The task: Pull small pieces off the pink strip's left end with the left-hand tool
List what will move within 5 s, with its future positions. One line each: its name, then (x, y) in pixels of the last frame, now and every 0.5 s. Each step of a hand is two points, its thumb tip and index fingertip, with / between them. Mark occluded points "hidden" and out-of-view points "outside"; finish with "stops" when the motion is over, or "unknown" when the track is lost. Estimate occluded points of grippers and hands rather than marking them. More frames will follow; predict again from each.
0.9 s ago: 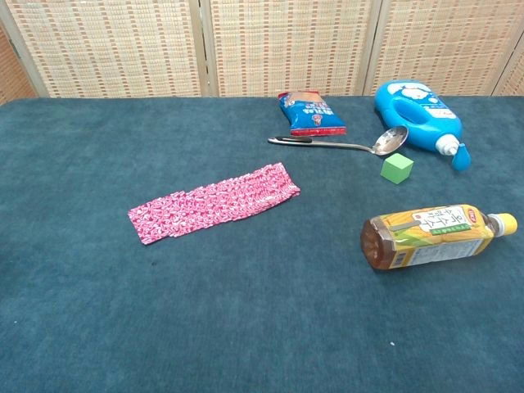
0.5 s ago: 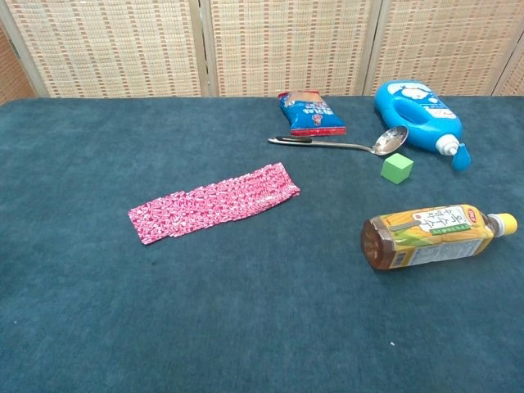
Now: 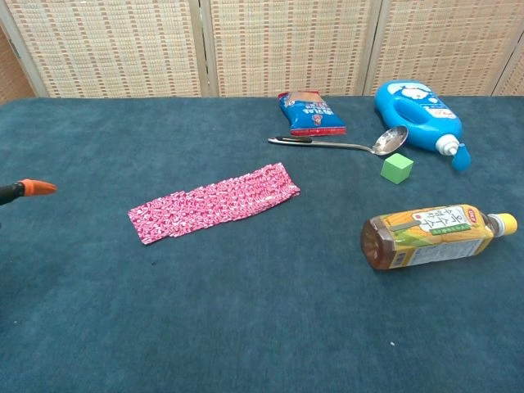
pink patterned card: (151, 223) (151, 223) (151, 223) (143, 221) (105, 220) (64, 225) (54, 228) (54, 228) hidden hidden hidden
pink patterned card: (153, 222) (153, 222) (153, 222) (153, 222) (153, 222) (153, 222) (152, 222) (149, 221) (130, 220) (115, 215) (118, 203)
pink patterned card: (172, 215) (172, 215) (172, 215) (172, 215) (172, 215) (172, 215) (172, 215) (171, 214) (166, 213) (163, 210) (163, 199)
gray robot hand with orange fingertip: (0, 224)/(56, 189) (67, 224)/(121, 200) (105, 235)/(155, 216) (103, 248)/(152, 225) (63, 249)/(113, 226) (27, 246)/(81, 223) (69, 227)/(122, 202) (110, 246)/(159, 219) (106, 249)/(154, 223) (94, 241)/(140, 216) (101, 231)/(144, 208)

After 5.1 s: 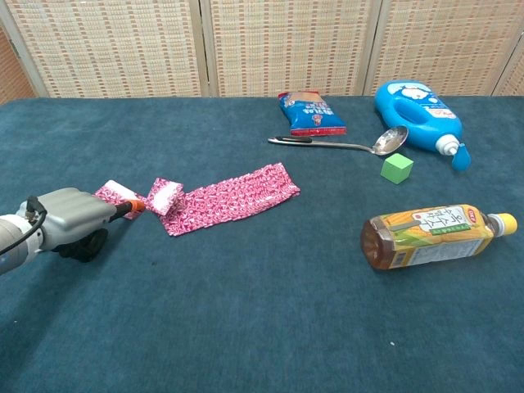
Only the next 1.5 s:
pink patterned card: (120, 200) (122, 199) (122, 198) (136, 189)
gray robot hand with orange fingertip: (102, 229)/(145, 206) (98, 217)/(141, 198) (91, 209)/(131, 191) (112, 201)/(149, 185)

